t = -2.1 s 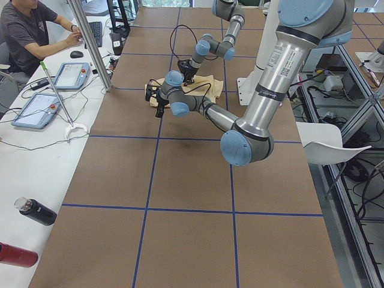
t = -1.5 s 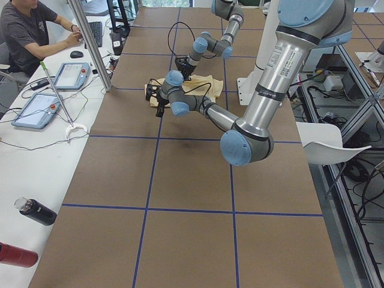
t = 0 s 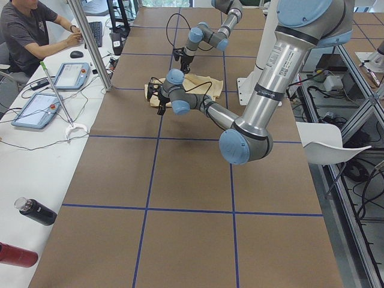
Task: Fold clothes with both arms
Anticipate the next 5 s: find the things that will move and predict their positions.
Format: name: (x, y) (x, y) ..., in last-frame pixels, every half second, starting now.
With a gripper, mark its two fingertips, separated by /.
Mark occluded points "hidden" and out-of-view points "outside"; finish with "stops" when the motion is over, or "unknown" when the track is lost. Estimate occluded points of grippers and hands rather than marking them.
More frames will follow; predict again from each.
robot's right gripper: (183, 75)/(181, 70) (174, 74)/(172, 65) (165, 82)/(163, 72) (162, 85)/(160, 75) (162, 86)/(160, 76) (162, 85)/(160, 75) (158, 81)/(157, 71) (155, 74)/(153, 64) (159, 70)/(156, 61) (177, 67)/(175, 59) (191, 69)/(194, 63)

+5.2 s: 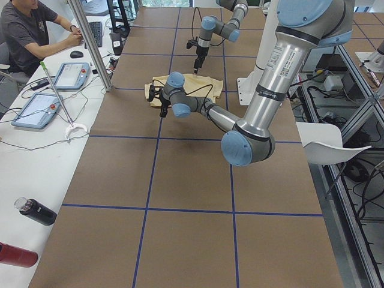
robot's right gripper: (196, 73)/(200, 68) (201, 77)/(205, 72) (205, 79)/(209, 74) (208, 80)/(211, 76) (209, 78)/(210, 78) (210, 76)/(210, 76) (212, 75)/(212, 75) stops

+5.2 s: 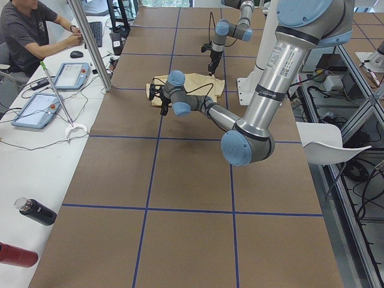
robot's right gripper: (211, 76)/(213, 73) (211, 77)/(213, 75) (213, 76)/(213, 76) (214, 75)/(214, 75) (214, 74)/(214, 74) (215, 75)/(215, 75) (214, 78)/(219, 73) (212, 83)/(218, 78) stops

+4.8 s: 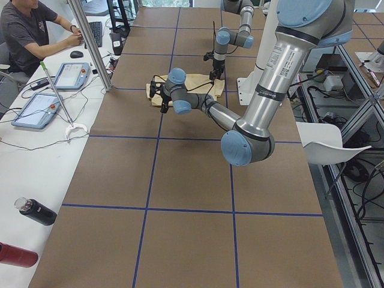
robot's left gripper: (162, 111)/(163, 98) (162, 111)/(163, 97) (162, 111)/(163, 98) (162, 111)/(163, 97) (180, 102)/(179, 88) (205, 97)/(200, 84) (214, 101)/(209, 88) (217, 104)/(211, 93) (217, 104)/(212, 94) stops

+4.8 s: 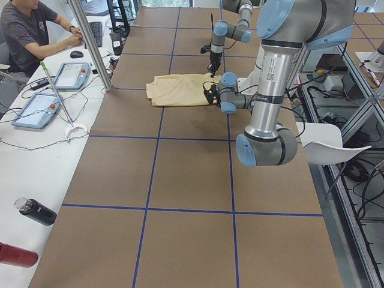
yellow shirt: (185, 89) (185, 89) (185, 89) (186, 88) (193, 89) (197, 89) (191, 89) (186, 88) (183, 88) stops
robot's left gripper: (217, 104)/(213, 96) (217, 104)/(213, 97) (215, 99)/(215, 99) (217, 96)/(217, 96) (228, 92)/(228, 92) (231, 90)/(231, 89) (215, 78)/(214, 77) (197, 77)/(197, 76) (187, 83)/(187, 82) (180, 87)/(180, 87) (175, 90)/(175, 90)
robot's right gripper: (212, 77)/(213, 77) (212, 77)/(213, 77) (212, 77)/(213, 77) (215, 74)/(215, 74) (225, 72)/(225, 71) (219, 69)/(219, 69) (202, 61)/(202, 61) (188, 57)/(188, 57) (178, 62)/(179, 62) (173, 70)/(174, 69) (172, 72)/(172, 72)

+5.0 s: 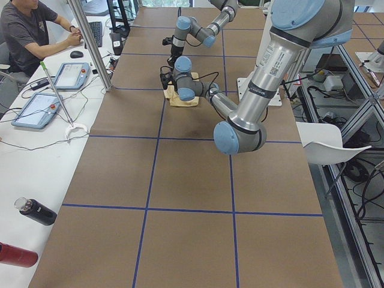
robot's left gripper: (175, 90)/(175, 90) (173, 92)/(172, 91) (171, 93)/(171, 91) (170, 98)/(166, 85) (165, 102)/(162, 88) (163, 109)/(161, 95) (162, 111)/(161, 97) (155, 114)/(156, 99) (134, 130)/(137, 115) (119, 153)/(127, 138) (124, 171)/(134, 156)
robot's right gripper: (172, 71)/(172, 71) (170, 74)/(170, 74) (168, 75)/(170, 75) (164, 74)/(171, 71) (169, 75)/(175, 71) (182, 85)/(184, 77) (183, 87)/(183, 78) (173, 76)/(173, 68) (164, 57)/(164, 49) (162, 33)/(162, 26) (166, 19)/(166, 13)

